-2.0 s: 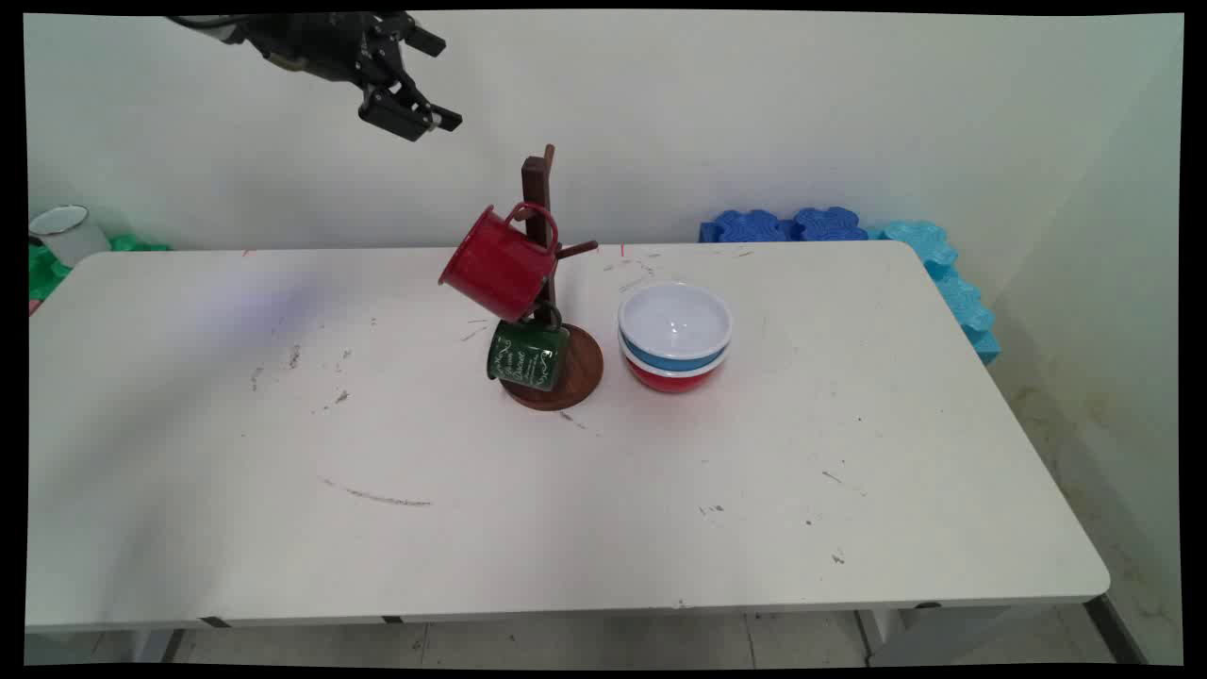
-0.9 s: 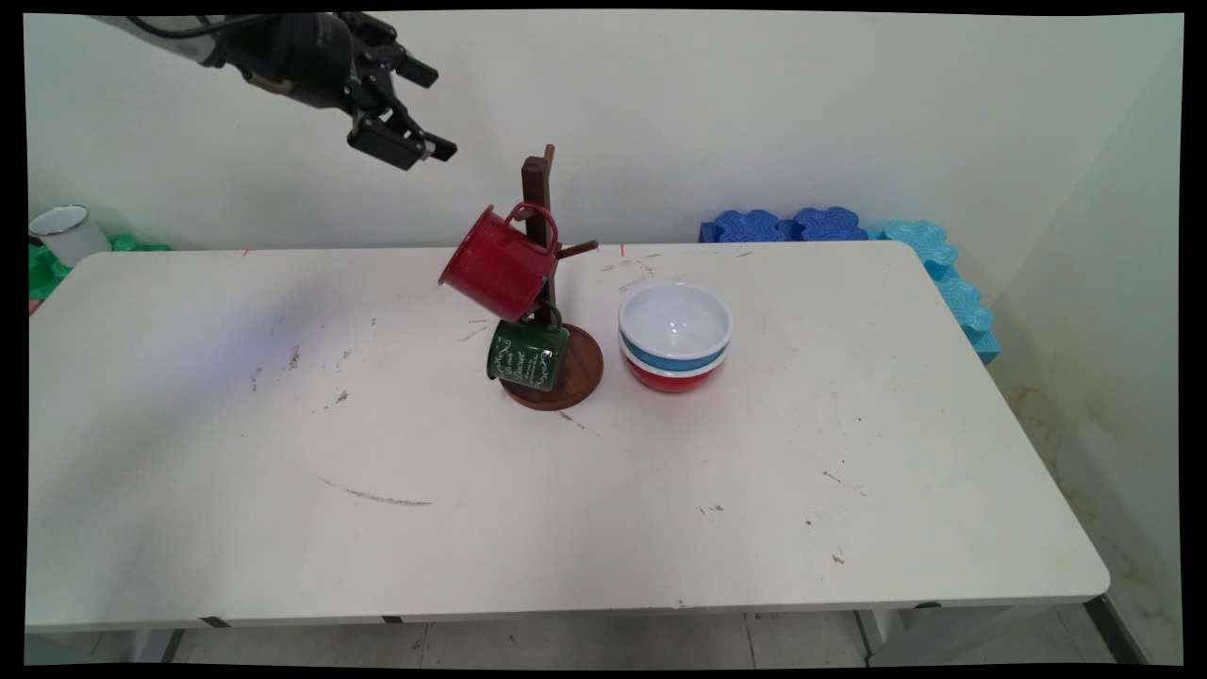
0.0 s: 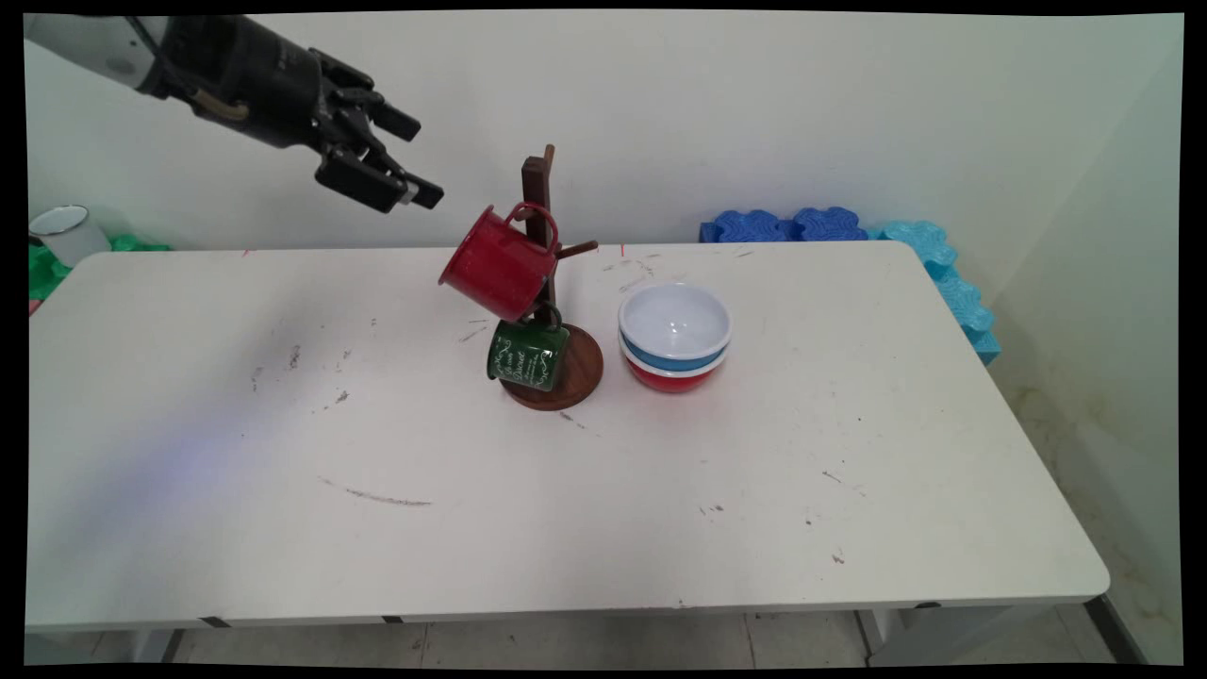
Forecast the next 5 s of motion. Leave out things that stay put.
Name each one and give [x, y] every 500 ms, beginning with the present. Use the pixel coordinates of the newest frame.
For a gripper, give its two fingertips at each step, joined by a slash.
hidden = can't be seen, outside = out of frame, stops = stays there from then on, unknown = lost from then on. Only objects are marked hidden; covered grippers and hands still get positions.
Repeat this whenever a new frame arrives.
black robot gripper: [438, 198]/[415, 130] [431, 222]/[408, 160] [439, 245]/[417, 187] [457, 258]/[437, 207] [473, 269]/[455, 221] [480, 275]/[465, 231] [484, 279]/[471, 240] [492, 267]/[485, 257] [492, 269]/[487, 262] stops

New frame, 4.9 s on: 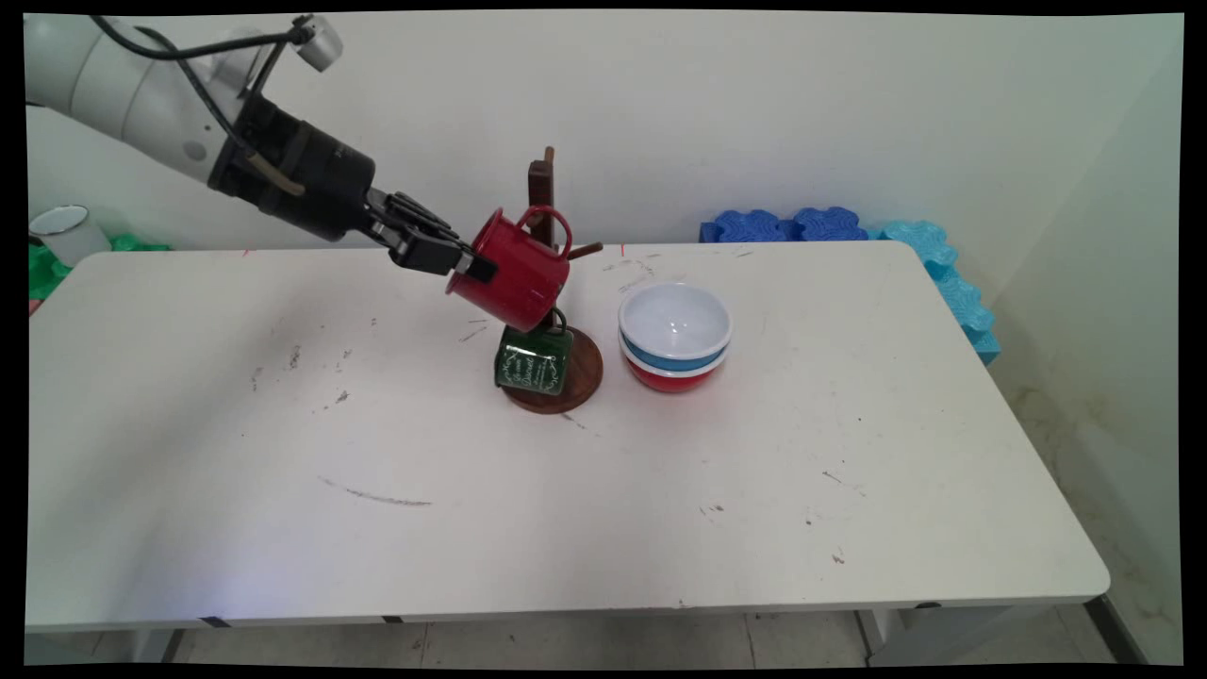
red mug: [511, 270] [505, 276] [498, 282] [485, 292] [450, 308] [402, 323] [368, 326] [373, 312] [389, 298] [407, 299] [421, 301]
black robot gripper: [492, 274]/[488, 266] [484, 280]/[480, 272] [475, 286]/[471, 277] [460, 296]/[456, 287] [424, 315]/[421, 306] [375, 334]/[373, 324] [338, 341]/[336, 332] [347, 327]/[345, 320] [369, 317]/[367, 310] [389, 318]/[387, 311] [406, 320]/[404, 313]

